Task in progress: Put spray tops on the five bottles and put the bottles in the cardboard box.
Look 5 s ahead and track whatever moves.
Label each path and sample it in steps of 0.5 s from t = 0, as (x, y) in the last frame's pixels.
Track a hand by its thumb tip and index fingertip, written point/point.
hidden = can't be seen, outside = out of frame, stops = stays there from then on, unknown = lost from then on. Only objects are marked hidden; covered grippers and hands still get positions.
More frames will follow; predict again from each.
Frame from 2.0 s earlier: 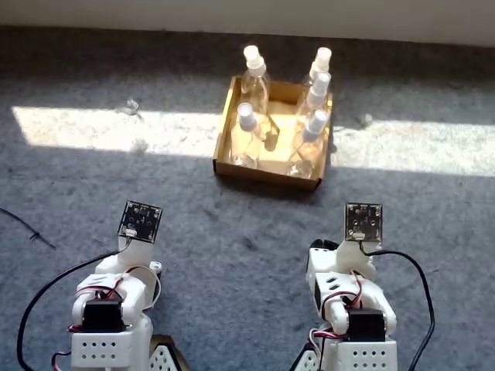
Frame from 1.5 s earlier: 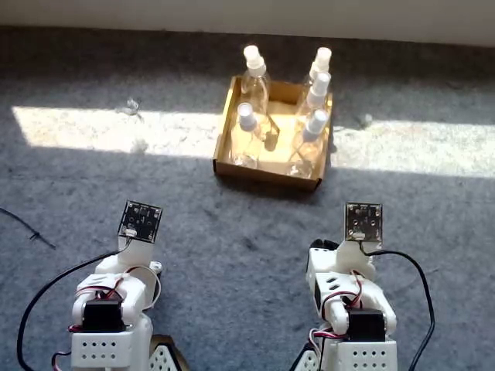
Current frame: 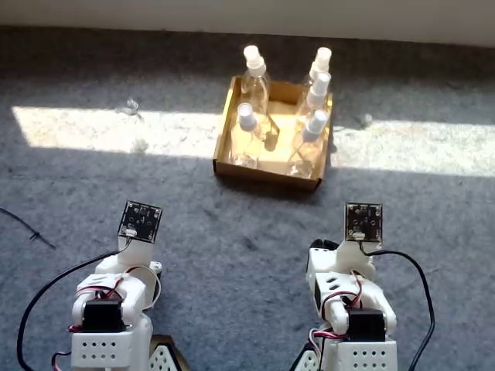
clear plastic bottle: (246, 145) (246, 145) (246, 145) (246, 145) (246, 145) (246, 145) (246, 145) (239, 145) (235, 144) (235, 144) (232, 147)
clear plastic bottle: (255, 97) (255, 97) (255, 97) (255, 97) (255, 97) (255, 97) (255, 97) hidden hidden hidden (269, 143)
white spray top: (247, 122) (247, 122) (247, 122) (247, 122) (247, 122) (247, 122) hidden hidden hidden (243, 89) (253, 161)
white spray top: (319, 68) (319, 68) (319, 68) (319, 68) (319, 68) (319, 68) (319, 68) (319, 68) (330, 36) (352, 18) (382, 52)
hand on the left: outside outside outside outside outside (360, 73)/(334, 54) (298, 94)/(278, 84) (235, 48)/(210, 43) (244, 25)/(219, 17) (270, 67)/(252, 55) (277, 127)/(260, 114)
hand on the right: outside outside outside outside outside outside outside (336, 66)/(306, 42) outside outside (347, 81)/(326, 56)

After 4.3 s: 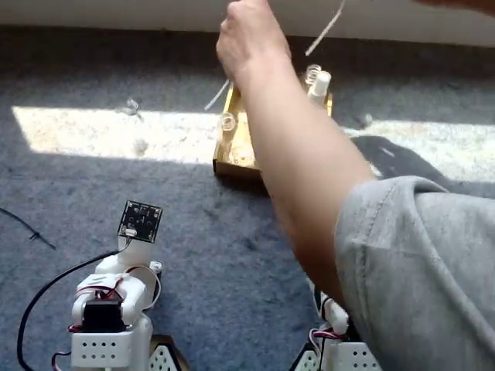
clear plastic bottle: (237, 143) (233, 146) (230, 149) (230, 151) (230, 152) (231, 152) (231, 151) (234, 148) (234, 145) (234, 143) (235, 138)
white spray top: (239, 60) (249, 132) (257, 188) (256, 168) (270, 105) (285, 108) (278, 155) hidden (298, 66) (186, 132) (163, 171)
white spray top: hidden hidden hidden hidden (281, 45) (304, 56) (290, 139) (309, 32) (298, 50) (188, 123) (162, 154)
white spray top: (340, 4) (370, 38) (393, 62) (387, 46) hidden (456, 158) (460, 178) (432, 155) (319, 50) (200, 124) (179, 160)
white spray top: (317, 94) (317, 94) (319, 89) (328, 66) hidden (466, 145) (474, 166) (446, 139) (317, 31) (190, 103) (180, 137)
white spray top: hidden hidden (313, 130) (313, 130) hidden hidden (318, 128) (330, 32) (303, 53) (191, 118) (166, 145)
hand on the left: (267, 43)/(249, 31) (274, 103)/(257, 90) (280, 148)/(262, 134) (284, 115)/(257, 99) (295, 23)/(263, 18) (319, 45)/(292, 31) (322, 116)/(303, 100) (350, 9)/(290, 2) (319, 19)/(282, 48) (212, 105)/(158, 136) (210, 124)/(159, 134)
hand on the right: outside outside (344, 77)/(326, 55) (331, 62)/(324, 49) outside (430, 120)/(427, 144) (466, 133)/(435, 137) (428, 131)/(410, 112) (311, 4)/(278, 8) (351, 107)/(342, 85) (346, 122)/(337, 96)

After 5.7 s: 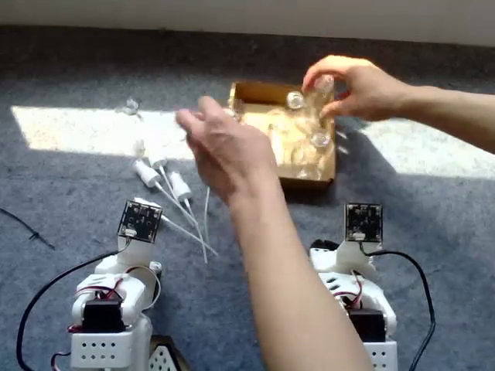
clear plastic bottle: (235, 130) (218, 166) (201, 203) (191, 209) stops
clear plastic bottle: (280, 142) (266, 143) (252, 143) (227, 200) (223, 215) stops
clear plastic bottle: (317, 104) (334, 151) (351, 199) (354, 209) stops
clear plastic bottle: (300, 122) (295, 121) (290, 120) (288, 120) (273, 105) (265, 162) (265, 217) (265, 224) stops
clear plastic bottle: (311, 157) (310, 157) (310, 157) (333, 115) (335, 151) (318, 198) (305, 217) stops
white spray top: (161, 216) (158, 217) (155, 218) (152, 223) stops
white spray top: (185, 198) (178, 200) (172, 202) (167, 203) stops
hand on the left: (244, 128)/(206, 100) (249, 126)/(210, 99) (254, 125)/(214, 97) (240, 158)/(205, 126) (275, 109)/(214, 93) (292, 157)/(220, 137) (295, 219)/(226, 185) outside outside outside outside
hand on the right: (323, 114)/(306, 87) (344, 136)/(331, 105) (365, 159)/(356, 122) (344, 116)/(341, 88) (339, 139)/(338, 124) (325, 194)/(321, 168) (352, 201)/(339, 162) outside outside outside outside

